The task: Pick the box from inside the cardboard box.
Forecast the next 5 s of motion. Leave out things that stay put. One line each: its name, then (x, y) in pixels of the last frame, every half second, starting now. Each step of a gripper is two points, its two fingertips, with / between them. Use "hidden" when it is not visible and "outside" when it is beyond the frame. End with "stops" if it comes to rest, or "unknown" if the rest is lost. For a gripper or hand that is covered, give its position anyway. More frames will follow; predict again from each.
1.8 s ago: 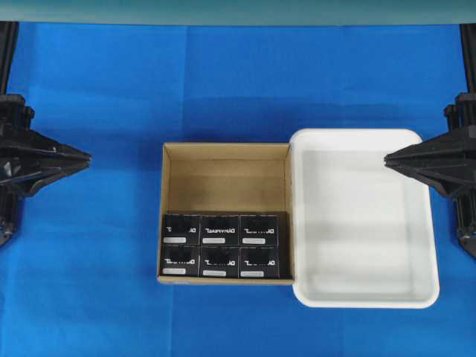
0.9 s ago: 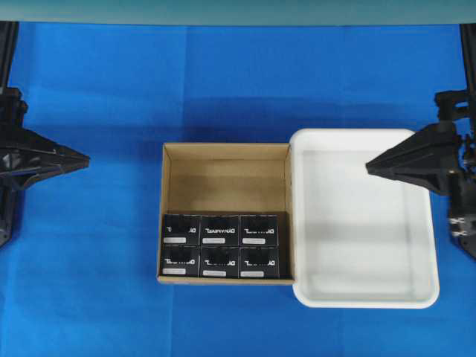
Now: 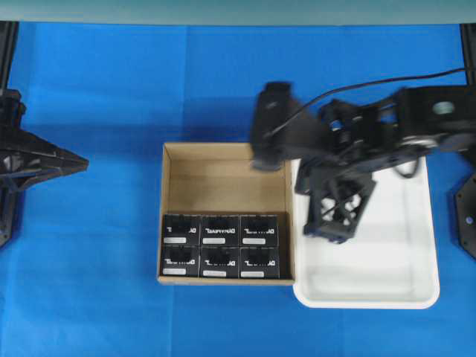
small black box with white label: (259, 231) (259, 231) (259, 231) (259, 231) (259, 231) (259, 229) (259, 224) (259, 212) (261, 197) (263, 192) (266, 191)
robot's right gripper: (298, 194)/(298, 194) (272, 203)/(272, 203) (258, 216)/(259, 179) (248, 238)/(253, 189) (253, 246)/(259, 199) (251, 249)/(257, 202) (253, 242)/(259, 196) (255, 220)/(263, 176) (258, 202)/(267, 158) (259, 200)/(268, 156) (280, 162)/(285, 104)

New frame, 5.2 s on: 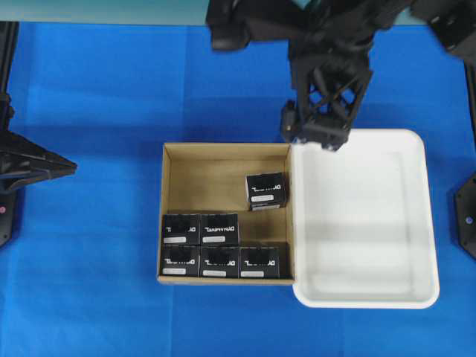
small black box with white label: (266, 191) (266, 191) (266, 191) (266, 191) (265, 190) (262, 186) (259, 182) (284, 135) (324, 113) (337, 118) (344, 128)
robot's right gripper: (290, 147)/(295, 85) (294, 140)/(298, 76) (274, 183)/(276, 130) (262, 198)/(260, 149) (264, 208)/(261, 161) (264, 216)/(259, 171) (260, 205)/(257, 176) (280, 154)/(279, 121) (325, 131)/(324, 97) (348, 128)/(348, 94) (351, 145)/(351, 112)

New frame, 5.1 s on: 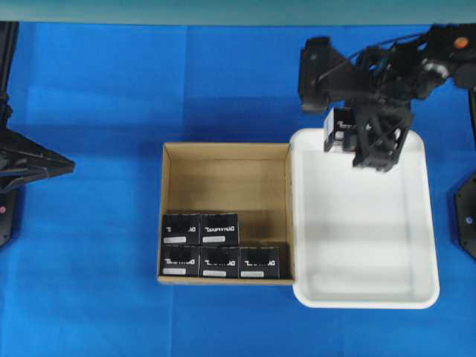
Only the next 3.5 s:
small black box with white label: (345, 130) (332, 155) (326, 162) stops
robot's right gripper: (347, 151)/(347, 119) (326, 176)/(326, 147) (323, 182)/(322, 155) (322, 182)/(322, 154) (321, 186)/(320, 141) (326, 161)/(329, 110) (337, 155)/(341, 102) (339, 156)/(342, 103)

